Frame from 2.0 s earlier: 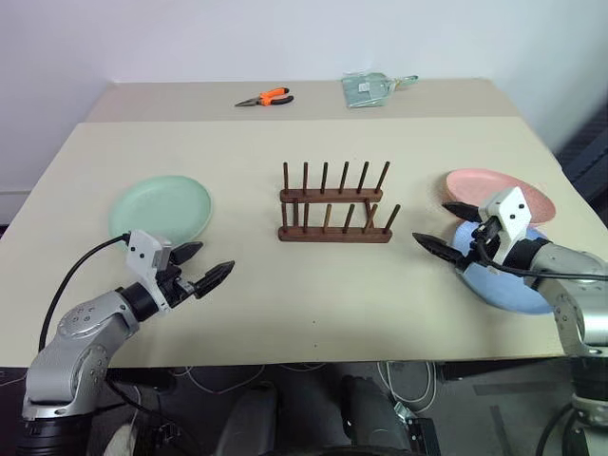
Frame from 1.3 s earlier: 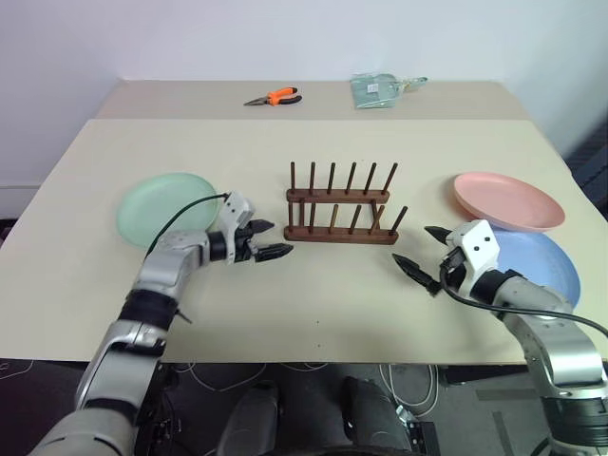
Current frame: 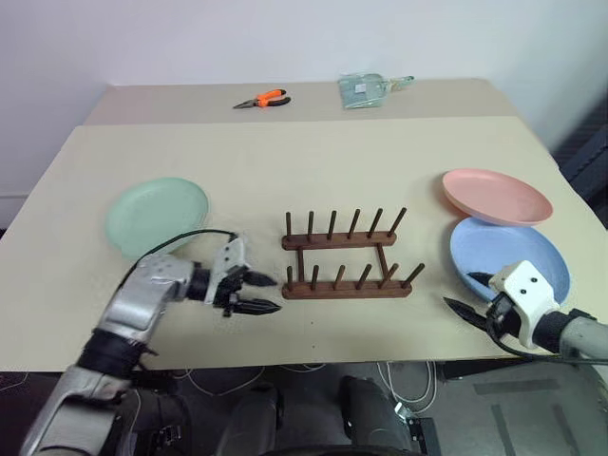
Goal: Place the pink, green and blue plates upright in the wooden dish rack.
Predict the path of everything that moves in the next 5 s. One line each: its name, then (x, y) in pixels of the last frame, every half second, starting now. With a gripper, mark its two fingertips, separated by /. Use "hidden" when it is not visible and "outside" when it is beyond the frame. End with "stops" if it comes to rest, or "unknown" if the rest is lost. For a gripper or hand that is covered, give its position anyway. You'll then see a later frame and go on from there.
wooden dish rack: (347, 259) (345, 239) (343, 219) (345, 203) (344, 203) (343, 203) stops
pink plate: (497, 197) (500, 198) (502, 199) (509, 202) (472, 172) (435, 142) (409, 120) (400, 160) (397, 168) stops
green plate: (157, 217) (159, 216) (162, 215) (169, 212) (168, 212) (167, 213) (165, 214) (166, 213) (164, 213) (196, 190) (244, 155)
left gripper: (277, 283)/(282, 308) (288, 269)/(292, 286) (298, 255)/(301, 264) (322, 248)/(326, 252) (313, 248)/(317, 251) (304, 247)/(308, 250) (297, 250)/(301, 253) (282, 228)/(291, 238) (135, 195)/(146, 211) (135, 178)/(143, 192) (182, 146)/(188, 156)
right gripper: (443, 297)/(466, 274) (446, 272)/(472, 242) (450, 246)/(477, 210) (480, 228)/(509, 188) (452, 193)/(474, 167) (425, 159)/(439, 147) (407, 130)/(414, 129) (422, 117)/(451, 113) (334, 189)/(358, 141) (297, 213)/(310, 166) (297, 195)/(302, 169)

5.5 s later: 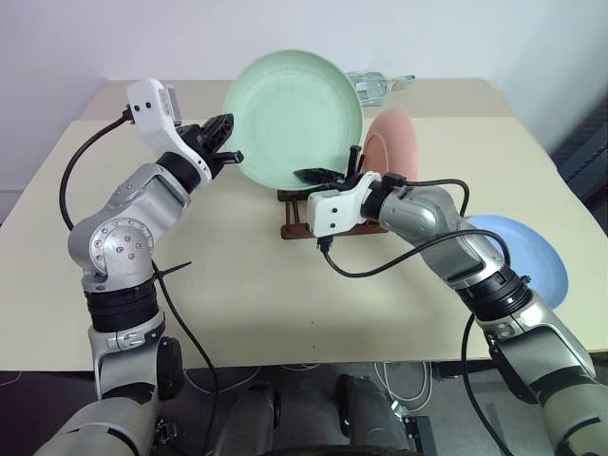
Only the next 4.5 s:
green plate: (293, 121) (321, 86) (359, 120) (351, 145) (345, 168) (348, 169) (352, 170) (355, 170) (344, 169) (343, 169)
blue plate: (509, 264) (511, 265) (510, 262) (509, 262) (512, 263) (515, 264) (532, 258) (527, 9) (348, 82) (303, 147)
left gripper: (230, 114)/(234, 120) (116, 66)/(124, 81) (265, 260)/(278, 277) (278, 260)/(290, 278) (289, 263)/(301, 282) (306, 264)/(316, 284) (305, 270)/(315, 290) (253, 224)/(267, 241) (251, 235)/(265, 252) (252, 239)/(267, 255)
right gripper: (296, 177)/(294, 172) (305, 137)/(314, 131) (351, 115)/(359, 115) (345, 125)/(358, 122) (362, 134)/(401, 113) (439, 274)/(478, 250) (490, 263)/(495, 256) (537, 0)/(546, 0) (353, 36)/(361, 35) (300, 101)/(307, 100)

